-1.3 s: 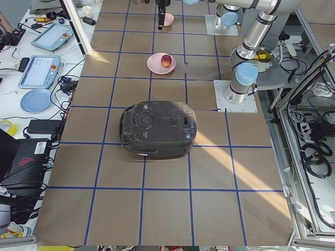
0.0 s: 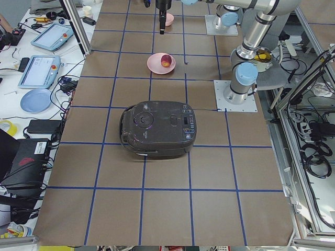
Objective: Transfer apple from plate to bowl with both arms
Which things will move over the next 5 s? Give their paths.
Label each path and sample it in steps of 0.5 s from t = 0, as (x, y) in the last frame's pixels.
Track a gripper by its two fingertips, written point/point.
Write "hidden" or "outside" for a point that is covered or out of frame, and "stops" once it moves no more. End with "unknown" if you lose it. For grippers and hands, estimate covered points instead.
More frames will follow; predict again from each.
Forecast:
red apple: (166, 61) (166, 61) (166, 61) (166, 61) (166, 61) (166, 61) (166, 61) (161, 54) (155, 45) (150, 36) (150, 36)
left gripper: (162, 34)/(162, 31) (161, 36)/(161, 33) (160, 40)/(160, 36) (157, 48)/(157, 43) (160, 56)/(160, 51) (163, 64)/(163, 58) (165, 65)/(165, 59) (161, 59)/(161, 53) (155, 49)/(155, 44) (151, 40)/(151, 36) (151, 40)/(151, 36)
right gripper: outside outside outside outside outside outside (166, 14)/(166, 11) (167, 17)/(167, 15) (168, 19)/(168, 17) (168, 20)/(168, 18) (166, 21)/(166, 19)

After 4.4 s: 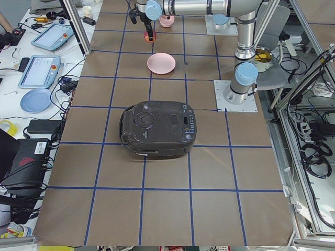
red apple: (150, 36) (150, 36) (151, 35) (153, 34) (156, 35) (160, 37) (163, 39) stops
small pink bowl: (167, 20) (164, 21) (164, 28) (163, 37) (163, 40) stops
left gripper: (151, 40)/(151, 36) (151, 40)/(151, 36) (153, 39)/(153, 35) (155, 38)/(155, 33) (158, 38)/(158, 34) (163, 40)/(162, 35) (164, 40)/(164, 36) (159, 37)/(159, 33) (159, 26)/(159, 22) (159, 23)/(159, 19) (159, 29)/(159, 25)
right gripper: (169, 19)/(169, 17) (167, 21)/(167, 19) (166, 27)/(166, 25) (165, 34)/(165, 32) outside outside outside outside outside outside outside

